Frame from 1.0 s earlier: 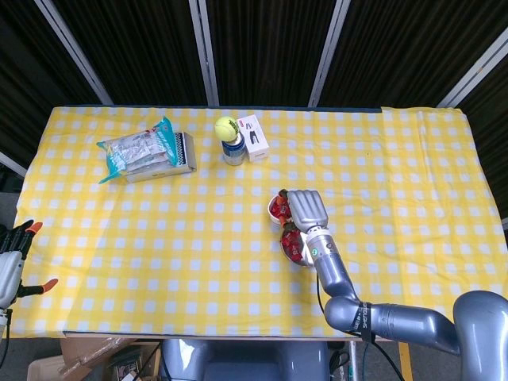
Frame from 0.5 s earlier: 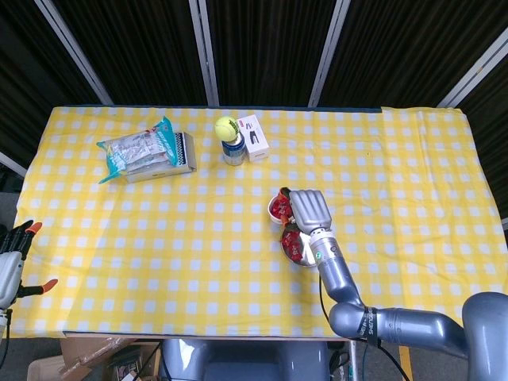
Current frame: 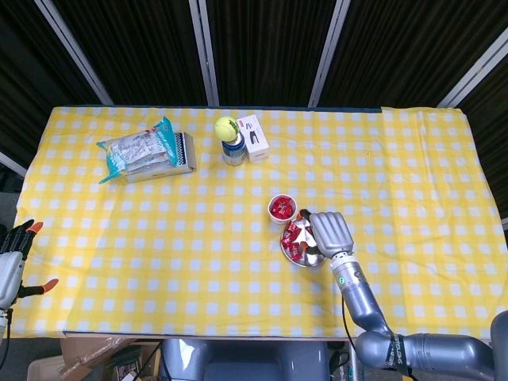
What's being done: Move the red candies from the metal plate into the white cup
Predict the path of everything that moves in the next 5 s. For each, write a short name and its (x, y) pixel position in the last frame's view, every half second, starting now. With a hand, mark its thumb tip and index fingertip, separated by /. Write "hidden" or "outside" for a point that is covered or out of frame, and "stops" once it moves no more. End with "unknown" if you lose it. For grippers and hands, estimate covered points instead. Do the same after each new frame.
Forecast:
red wrapped candy: (295, 252) (295, 252) (295, 252) (295, 252) (294, 252) (296, 248) (300, 231) (298, 212) (287, 209) stops
right robot hand: (302, 244)/(298, 217) (304, 257)/(300, 232) (302, 260)/(298, 236) (298, 259)/(296, 239) (296, 257)/(295, 242) (296, 253)/(296, 241) (302, 237)/(302, 227) (299, 217)/(300, 207) (288, 214)/(289, 204) (286, 213)/(286, 202) (294, 210)/(291, 189)

